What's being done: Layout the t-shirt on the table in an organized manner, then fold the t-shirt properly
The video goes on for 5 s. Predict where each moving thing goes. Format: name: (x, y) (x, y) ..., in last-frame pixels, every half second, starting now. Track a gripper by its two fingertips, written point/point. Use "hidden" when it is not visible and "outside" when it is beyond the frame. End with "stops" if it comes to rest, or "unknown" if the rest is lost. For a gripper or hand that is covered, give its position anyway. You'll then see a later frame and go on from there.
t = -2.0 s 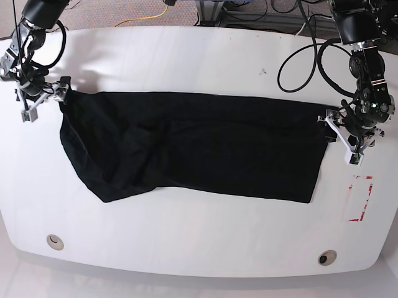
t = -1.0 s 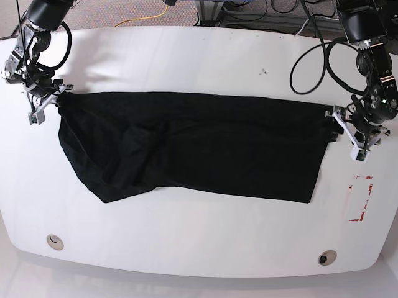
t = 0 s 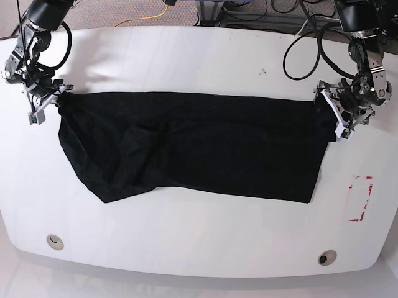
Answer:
black t-shirt: (190, 144) (189, 145) (188, 143) (186, 139) (183, 123) (189, 96) (194, 85) (200, 84) (204, 89) stops
robot's left gripper: (339, 121)/(315, 112) (333, 122)/(312, 114) (322, 122)/(312, 117) (316, 119)/(315, 119) (310, 88)/(309, 87) (324, 55)/(323, 54) (334, 44)/(332, 43) (346, 52)/(333, 42) (357, 86)/(343, 76) (367, 102)/(353, 91) (369, 95)/(355, 86)
robot's right gripper: (65, 106)/(64, 106) (65, 106)/(64, 106) (65, 106)/(64, 106) (65, 105)/(64, 105) (58, 88)/(56, 88) (58, 67)/(56, 67) (59, 63)/(58, 63) (71, 56)/(51, 61) (62, 57)/(39, 63) (56, 79)/(32, 86) (61, 97)/(38, 103)

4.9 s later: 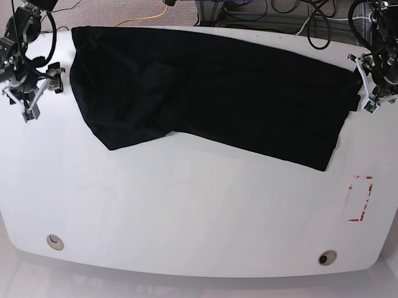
black t-shirt: (205, 91) (205, 91) (205, 91) (205, 91) (205, 91) (204, 93) (203, 95) (199, 101) (194, 112) (184, 122) (188, 120)
robot's left gripper: (370, 95)/(355, 85) (366, 120)/(351, 112) (374, 125)/(359, 117) (372, 124)/(356, 116) (371, 124)/(356, 116) (371, 124)/(356, 116) (370, 121)/(355, 114) (364, 138)/(349, 132) (355, 153)/(339, 147) (349, 150)/(333, 143) (347, 156)/(331, 150)
robot's right gripper: (58, 91)/(35, 97) (68, 126)/(46, 130) (90, 138)/(69, 143) (113, 136)/(93, 142) (128, 137)/(108, 144) (131, 138)/(111, 145) (120, 143)/(119, 144) (107, 160)/(106, 160) (95, 176)/(94, 176) (83, 175)/(83, 175) (93, 156)/(93, 156)

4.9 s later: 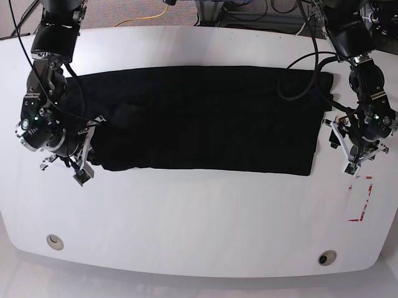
black t-shirt: (188, 120) (188, 120) (188, 120) (188, 120) (188, 119) (189, 117) (190, 115) (193, 115) (197, 115) (203, 109) (209, 99)
robot's left gripper: (348, 154)/(333, 147) (337, 162)/(316, 156) (320, 173)/(297, 168) (307, 174)/(285, 171) (296, 177)/(274, 172) (292, 172)/(287, 171) (293, 169)/(292, 169) (309, 167)/(307, 167) (318, 163)/(317, 163) (326, 158)/(325, 157) (332, 135)/(331, 134)
robot's right gripper: (91, 156)/(91, 156) (93, 155)/(93, 155) (94, 155)/(93, 155) (94, 155)/(93, 155) (93, 155)/(93, 155) (93, 155)/(93, 156) (93, 155)/(93, 156) (80, 161)/(79, 162) (79, 158)/(79, 158) (80, 141)/(80, 141) (79, 119)/(78, 120)

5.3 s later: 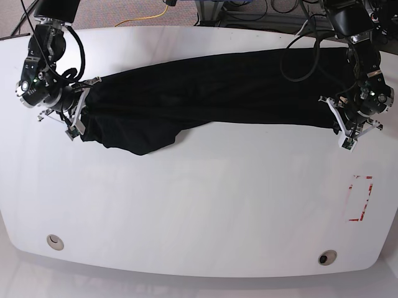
black t-shirt: (212, 94) (213, 94) (213, 94) (213, 94) (213, 94) (213, 94) (213, 94) (213, 94) (212, 99) (209, 107) (206, 110)
robot's left gripper: (337, 131)/(335, 130) (339, 126)/(331, 121) (342, 129)/(328, 121) (342, 130)/(328, 122) (344, 130)/(328, 121) (355, 134)/(337, 125) (371, 122)/(358, 116) (358, 88)/(357, 88) (336, 78)/(336, 78) (322, 109)/(322, 109) (328, 105)/(327, 105)
robot's right gripper: (87, 112)/(86, 112) (99, 95)/(81, 104) (76, 118)/(54, 127) (126, 131)/(106, 142) (150, 122)/(130, 134) (150, 112)/(132, 121) (150, 110)/(132, 119) (144, 112)/(134, 116) (142, 112)/(133, 117) (136, 115)/(127, 119) (132, 116)/(123, 119)

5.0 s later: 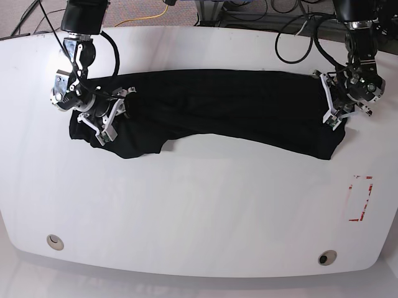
black t-shirt: (206, 110) (207, 110) (207, 110) (207, 110) (207, 110) (207, 110) (208, 111) (211, 113) stops
robot's left gripper: (328, 105)/(327, 105) (343, 129)/(333, 122) (357, 159)/(338, 150) (347, 166)/(329, 161) (334, 160)/(317, 156) (332, 158)/(315, 154) (321, 156)/(320, 156) (325, 167)/(324, 167) (333, 172)/(332, 172) (334, 171)/(333, 170) (330, 164)/(329, 164)

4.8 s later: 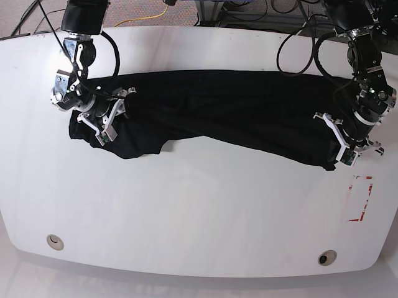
robot's left gripper: (331, 164)/(330, 164) (330, 164)/(329, 164) (328, 153)/(326, 152) (344, 149)/(343, 148) (349, 151)/(344, 148) (358, 154)/(339, 143) (356, 161)/(338, 154) (343, 163)/(327, 159) (338, 162)/(318, 157) (337, 153)/(317, 147) (337, 149)/(324, 145)

